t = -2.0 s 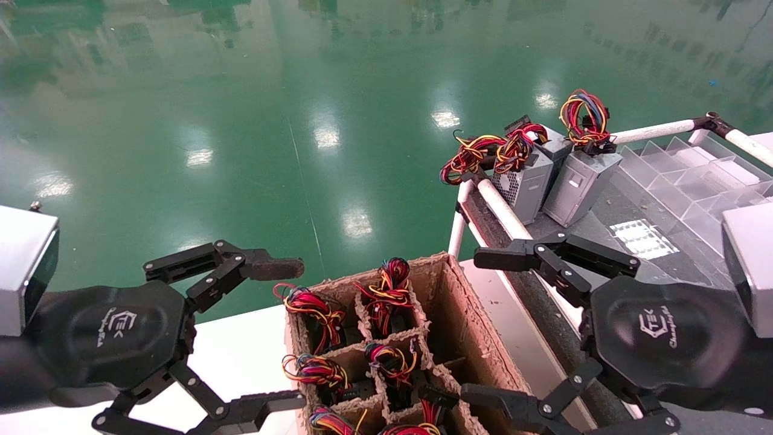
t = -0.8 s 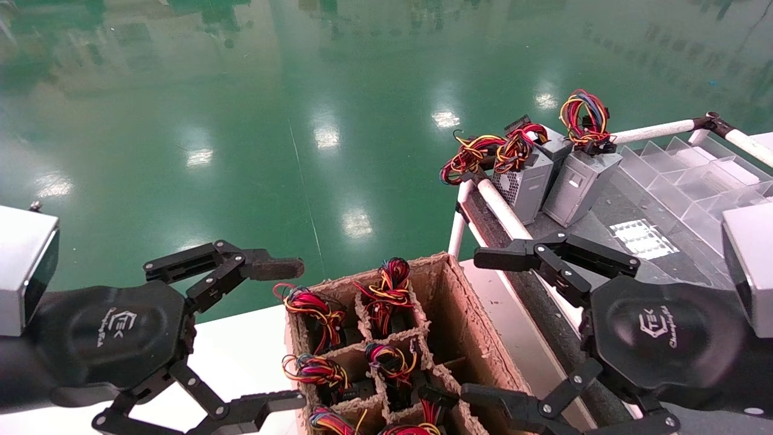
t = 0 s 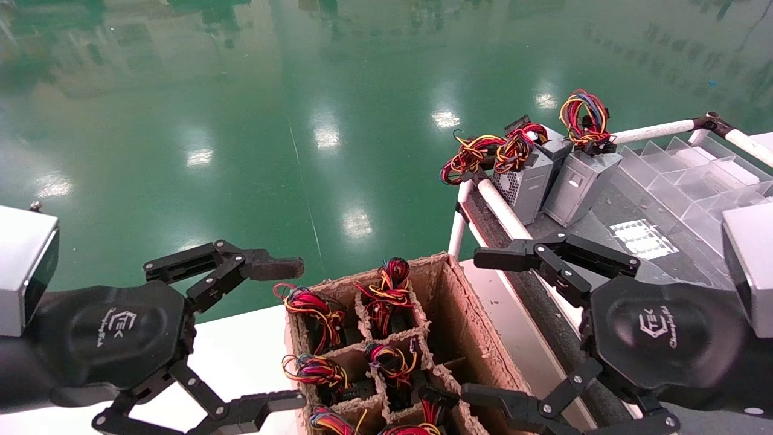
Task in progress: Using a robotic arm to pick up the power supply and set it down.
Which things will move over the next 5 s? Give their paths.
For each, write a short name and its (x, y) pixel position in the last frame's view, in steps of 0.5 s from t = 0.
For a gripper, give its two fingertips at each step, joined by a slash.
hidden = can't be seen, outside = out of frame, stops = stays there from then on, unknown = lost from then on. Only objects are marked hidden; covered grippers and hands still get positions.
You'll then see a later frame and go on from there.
robot's left gripper: (299, 405)/(305, 270) (299, 405)/(305, 270) (306, 395)/(310, 275) (321, 366)/(322, 295) (327, 339)/(327, 317) (328, 332)/(328, 323) (326, 345)/(326, 311) (316, 377)/(318, 287) (303, 400)/(308, 273) (299, 405)/(305, 270) (299, 405)/(305, 270)
robot's right gripper: (466, 391)/(473, 283) (466, 391)/(473, 283) (466, 391)/(473, 283) (466, 391)/(473, 283) (466, 391)/(473, 283) (466, 391)/(473, 283) (466, 391)/(473, 283) (472, 388)/(479, 282) (477, 407)/(484, 313) outside/(454, 379) outside

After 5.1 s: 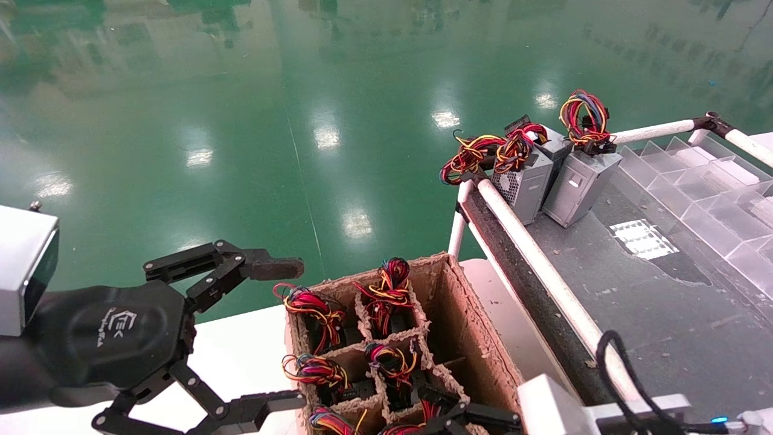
grey power supply with coloured cables: hidden hidden hidden hidden hidden hidden (389, 411) (429, 355) (521, 266) (631, 239) (651, 241)
robot's right gripper: outside outside outside outside outside outside (403, 378)/(404, 370) (462, 266)/(464, 260) (565, 164)/(567, 159) (707, 138)/(710, 133) (736, 175)/(740, 171)

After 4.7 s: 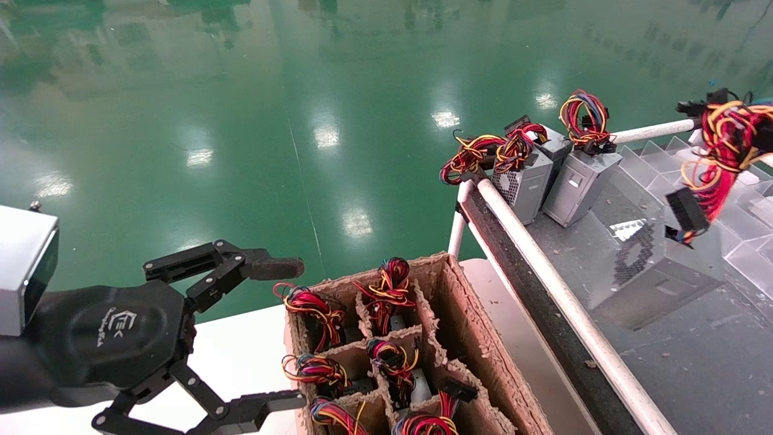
grey power supply with coloured cables: (669, 245) (640, 238) (610, 230) (581, 222) (572, 208) (563, 193) (558, 189) stops
robot's right gripper: (740, 149)/(744, 145) (711, 185)/(714, 181) (642, 169)/(645, 165) (605, 142)/(607, 139) (581, 120)/(584, 117) (569, 112)/(571, 109) (570, 103)/(573, 101) (576, 99)/(582, 94) (575, 90)/(593, 73) (560, 107)/(592, 71) (538, 145)/(571, 96)

